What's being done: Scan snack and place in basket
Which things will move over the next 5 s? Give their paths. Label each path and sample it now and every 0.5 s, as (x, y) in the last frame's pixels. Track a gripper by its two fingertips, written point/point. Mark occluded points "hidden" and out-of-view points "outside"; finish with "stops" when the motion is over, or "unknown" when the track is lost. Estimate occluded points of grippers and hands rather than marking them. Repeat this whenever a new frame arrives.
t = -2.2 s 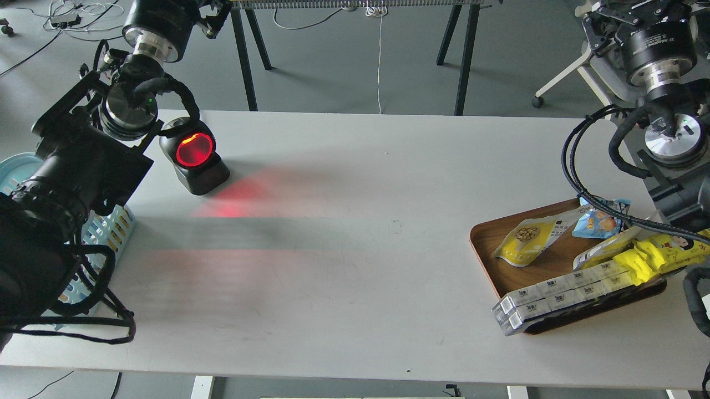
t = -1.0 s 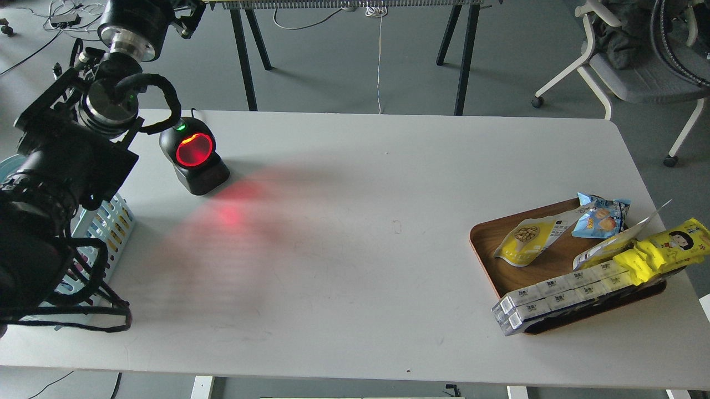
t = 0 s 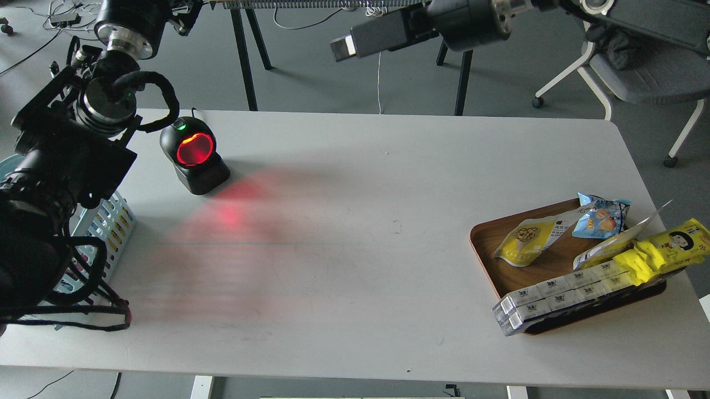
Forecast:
yellow and white snack pouch: (537, 236) (537, 236) (537, 236) (537, 236) (537, 236) (536, 234) (533, 214) (496, 189) (420, 201) (354, 222) (334, 225)
robot's right gripper: (343, 81)/(381, 65) (415, 213)/(431, 168) (517, 242)/(521, 193) (535, 258)/(538, 210) (541, 237)/(544, 219) (545, 226)/(545, 226) (548, 207)/(548, 207) (517, 169)/(517, 169) (409, 195)/(409, 195) (358, 208)/(358, 208) (343, 199)/(343, 199)

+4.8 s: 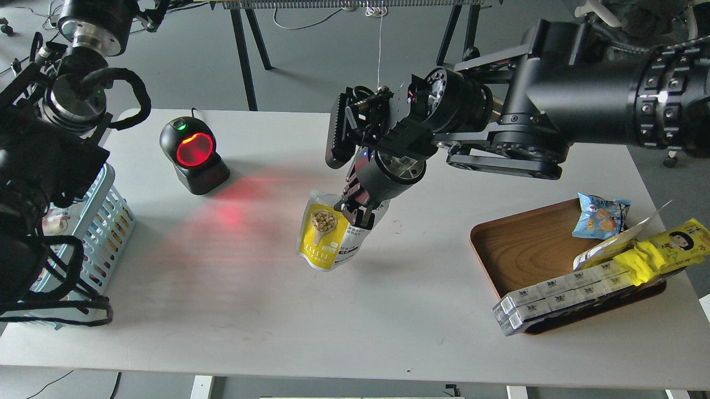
robot's left gripper: outside outside outside outside outside outside outside outside outside/(305, 17) (394, 158)/(359, 128) (356, 218)/(341, 185)
robot's right gripper: (345, 212)/(345, 212) (342, 199)/(342, 199) (346, 203)/(346, 203) (346, 212)/(349, 200) (323, 224)/(331, 174) (328, 97)/(362, 61) outside outside outside (693, 0)/(622, 30) (675, 6)/(607, 34)

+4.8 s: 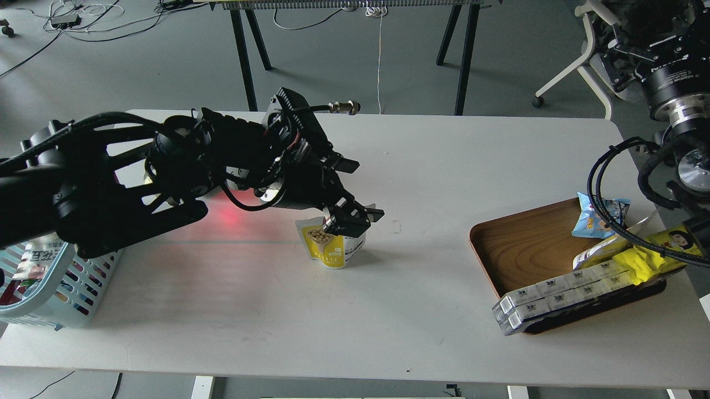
yellow and white snack pouch: (337, 234) (334, 227) (331, 220) (299, 193) (256, 180) (230, 173) (232, 185) (234, 196) (230, 172) (202, 153) (76, 141)
robot's left gripper: (373, 217)/(350, 176) (331, 220)/(323, 205) (330, 219)/(330, 219) (270, 175)/(270, 175) (219, 161)/(219, 161) (214, 161)/(214, 161) (229, 180)/(229, 180) (223, 187)/(223, 187) (214, 157)/(214, 157) (204, 133)/(204, 133) (46, 113)/(46, 113)
robot's right gripper: (680, 7)/(612, 35) (672, 6)/(604, 34) (675, 8)/(607, 36) (680, 1)/(611, 30) outside/(615, 26) outside/(615, 22) outside/(616, 17) outside/(614, 13) outside/(614, 12) outside/(618, 10) outside/(614, 16)

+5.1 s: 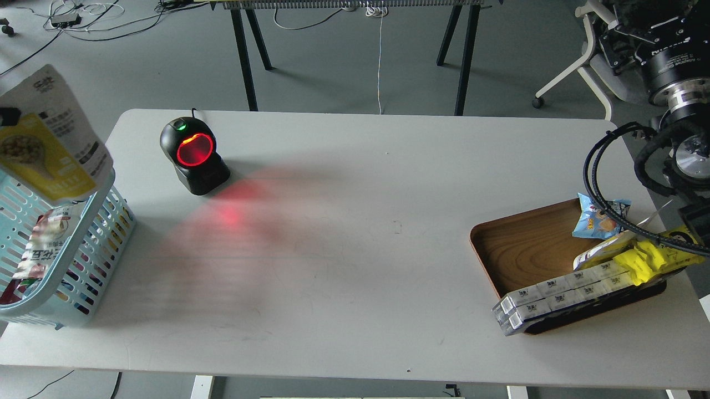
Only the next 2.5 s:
yellow and white snack pouch: (47, 139) (14, 198) (8, 253) (11, 272) stops
robot's left gripper: (6, 120)/(6, 120) outside outside outside outside outside
robot's right gripper: outside/(613, 16) outside/(601, 18) outside/(606, 19) outside/(626, 7) outside outside

